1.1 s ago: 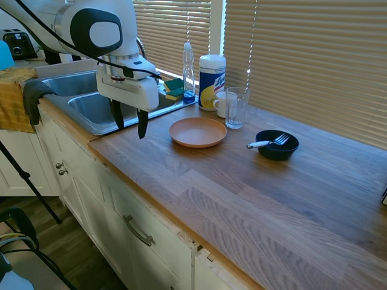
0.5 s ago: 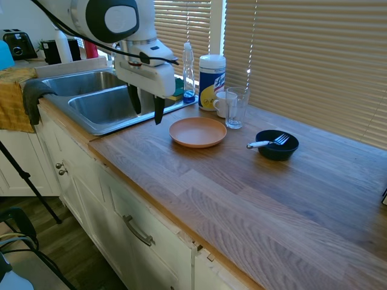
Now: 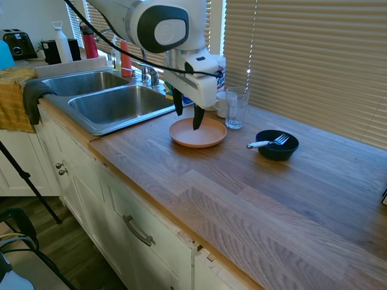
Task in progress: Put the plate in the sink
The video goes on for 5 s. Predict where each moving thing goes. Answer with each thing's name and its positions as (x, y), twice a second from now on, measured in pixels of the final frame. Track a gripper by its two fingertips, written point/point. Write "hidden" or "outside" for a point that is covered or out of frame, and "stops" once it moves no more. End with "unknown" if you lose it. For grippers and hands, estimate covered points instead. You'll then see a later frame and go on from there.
orange plate: (198, 132) (198, 132) (198, 132) (196, 131) (194, 129) (191, 127) (176, 120) (143, 103) (124, 97) (126, 107) (128, 117)
robot gripper: (180, 115)/(195, 130) (201, 126)/(214, 142) (204, 131)/(217, 147) (205, 134)/(215, 146) (205, 134)/(212, 142) (205, 134)/(208, 139) (192, 125)/(193, 128) (158, 102)/(160, 106) (138, 92)/(141, 96) (138, 99)/(141, 103) (138, 107)/(142, 110)

